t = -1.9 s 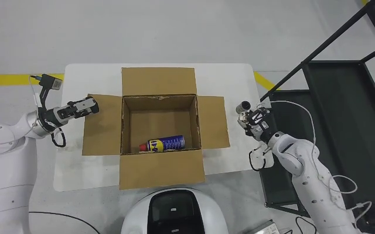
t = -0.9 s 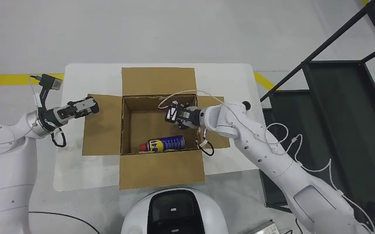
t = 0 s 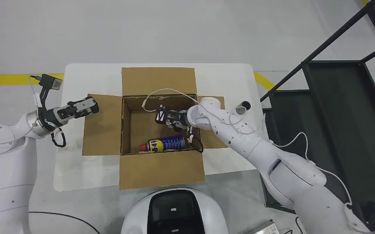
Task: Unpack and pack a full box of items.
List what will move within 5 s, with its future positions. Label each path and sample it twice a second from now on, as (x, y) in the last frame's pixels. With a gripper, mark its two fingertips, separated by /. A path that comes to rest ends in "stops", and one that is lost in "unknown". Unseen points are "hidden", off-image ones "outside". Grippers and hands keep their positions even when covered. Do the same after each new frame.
short metal pipe: (243, 108) (243, 108) (243, 108) (243, 108) (243, 108) (243, 108) (243, 108) (242, 107) (238, 101) (210, 97) (193, 106)
robot's right gripper: (169, 127)/(171, 119) (163, 136)/(168, 107) (188, 136)/(198, 99) (234, 122)/(253, 100) (235, 122)/(255, 100) (236, 113)/(257, 101) (233, 112)/(254, 102) (233, 108)/(242, 104) (237, 98)/(243, 94) (207, 101)/(213, 91) (182, 116)/(186, 105)

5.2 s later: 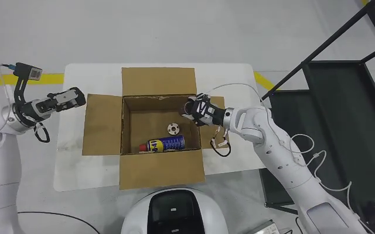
short metal pipe: (190, 108) (167, 115) (156, 119) stops
robot's left gripper: (87, 93)/(75, 94) (92, 97)/(76, 93) (92, 97)/(76, 93) (92, 97)/(76, 93) (92, 97)/(76, 93) (97, 111)/(73, 102) (88, 110)/(64, 94) (88, 110)/(64, 94) (80, 112)/(70, 97) (96, 114)/(86, 100) (122, 119)/(112, 104)
robot's right gripper: (182, 116)/(186, 105) (160, 119)/(162, 109) (149, 127)/(150, 118) (150, 128)/(151, 117) (145, 131)/(147, 100) (159, 140)/(159, 107) (186, 138)/(192, 106) (186, 138)/(192, 106) (206, 132)/(204, 112) (235, 116)/(231, 110) (233, 116)/(233, 118)

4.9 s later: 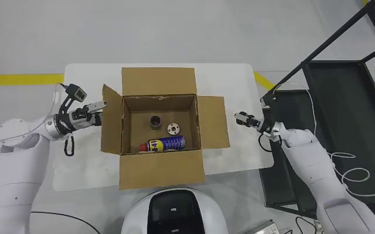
robot's left gripper: (116, 117)/(103, 103) (134, 124)/(130, 108) (130, 122)/(125, 106) (126, 120)/(120, 103) (129, 121)/(128, 106) (111, 103)/(91, 82) (109, 90)/(92, 66) (107, 83)/(91, 59) (107, 82)/(95, 60) (115, 80)/(110, 61) (120, 75)/(114, 53)
robot's right gripper: (235, 115)/(236, 116) (223, 118)/(218, 117) (199, 137)/(190, 128) (181, 147)/(182, 130) (189, 146)/(185, 126) (206, 138)/(200, 124) (205, 134)/(200, 134) (201, 143)/(200, 150) (200, 144)/(200, 151) (204, 152)/(205, 166) (201, 158)/(199, 173)

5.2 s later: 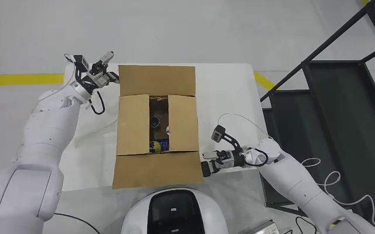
robot's left gripper: (121, 74)/(111, 52) (124, 81)/(107, 59) (126, 104)/(116, 85) (127, 112)/(118, 95) (122, 112)/(109, 95) (110, 121)/(93, 105) (107, 123)/(90, 110) (108, 123)/(90, 110) (101, 135)/(79, 121) (101, 137)/(77, 123) (97, 139)/(73, 126)
robot's right gripper: (205, 154)/(198, 170) (208, 141)/(195, 157) (202, 126)/(191, 136) (190, 111)/(189, 122) (180, 107)/(186, 118) stops

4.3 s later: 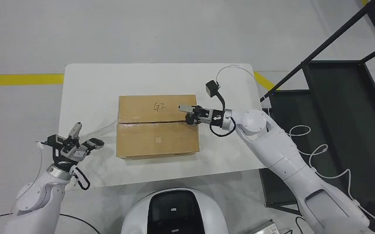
clear tape strip: (88, 136) (88, 136) (88, 136) (88, 136) (88, 133) (91, 124) (94, 120) (95, 119) (98, 118) (111, 119) (126, 123)
robot's left gripper: (101, 137)/(77, 123) (99, 136)/(74, 122) (106, 142)/(83, 128) (108, 139)/(82, 125) (94, 130)/(85, 125) (90, 118)/(90, 118) (101, 112)/(101, 112) (93, 112)/(93, 112) (101, 112)/(101, 112) (125, 114)/(125, 114) (136, 122)/(137, 116)

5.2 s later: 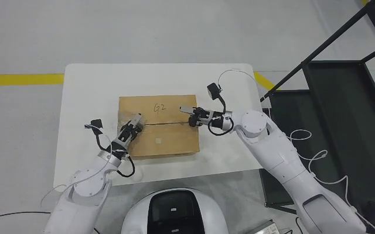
robot's left gripper: (138, 126)/(140, 115) (142, 127)/(144, 115) (144, 123)/(145, 113) (133, 124)/(125, 110) (105, 118)/(85, 103) (79, 118)/(53, 103) (85, 121)/(67, 102) (78, 116)/(57, 96) (69, 114)/(43, 94) stops
robot's right gripper: (181, 107)/(189, 119) (189, 107)/(193, 118) (191, 106)/(193, 117) (194, 103)/(195, 114) (194, 107)/(192, 116) (183, 113)/(184, 120) (180, 116)/(181, 122) (158, 114)/(163, 121) (129, 118)/(142, 126) (131, 117)/(148, 124) (152, 111)/(164, 120)

